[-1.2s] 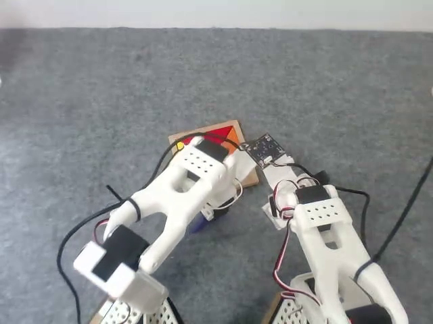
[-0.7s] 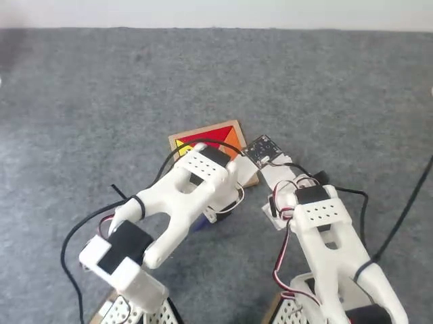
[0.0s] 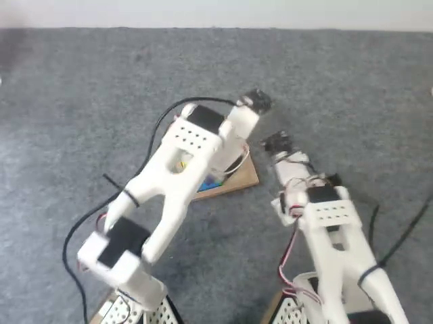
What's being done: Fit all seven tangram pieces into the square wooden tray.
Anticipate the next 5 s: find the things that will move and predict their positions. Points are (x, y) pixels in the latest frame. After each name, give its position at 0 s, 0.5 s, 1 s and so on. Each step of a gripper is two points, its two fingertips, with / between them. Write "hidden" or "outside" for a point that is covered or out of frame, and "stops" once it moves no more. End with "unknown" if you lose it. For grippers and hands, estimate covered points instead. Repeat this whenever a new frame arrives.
purple triangle tangram piece: (216, 170) (220, 168) (224, 165) (232, 170) (237, 171) (242, 171) stops
left gripper: (210, 163)/(226, 173) (213, 162)/(230, 170) (217, 160)/(234, 167) (225, 163)/(241, 172) (230, 163)/(247, 173) (233, 163)/(252, 174) (193, 141)/(215, 148) (152, 119)/(178, 122) (112, 97)/(141, 96) (92, 161)/(116, 151) (103, 164)/(129, 158)
right gripper: (279, 194)/(337, 174) (291, 193)/(354, 176) (303, 192)/(371, 177) (304, 191)/(372, 176) (302, 192)/(369, 176) (300, 193)/(367, 175) (290, 189)/(356, 168) (281, 186)/(345, 160) (272, 182)/(334, 153) (233, 186)/(282, 151) (238, 176)/(287, 146)

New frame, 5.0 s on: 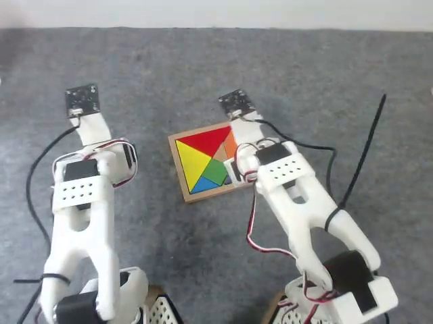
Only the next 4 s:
left gripper: (103, 164)/(129, 158) (103, 164)/(129, 158) (103, 164)/(129, 158) (103, 164)/(129, 158) (103, 164)/(129, 158) (105, 163)/(131, 158) (114, 159)/(141, 155) (118, 158)/(141, 155) (118, 159)/(140, 156)
right gripper: (238, 176)/(287, 146) (248, 178)/(291, 153) (237, 173)/(277, 148) (239, 166)/(278, 145) (240, 159)/(278, 141) (243, 160)/(280, 142) (267, 180)/(299, 165) (293, 192)/(312, 180) (300, 196)/(315, 184)

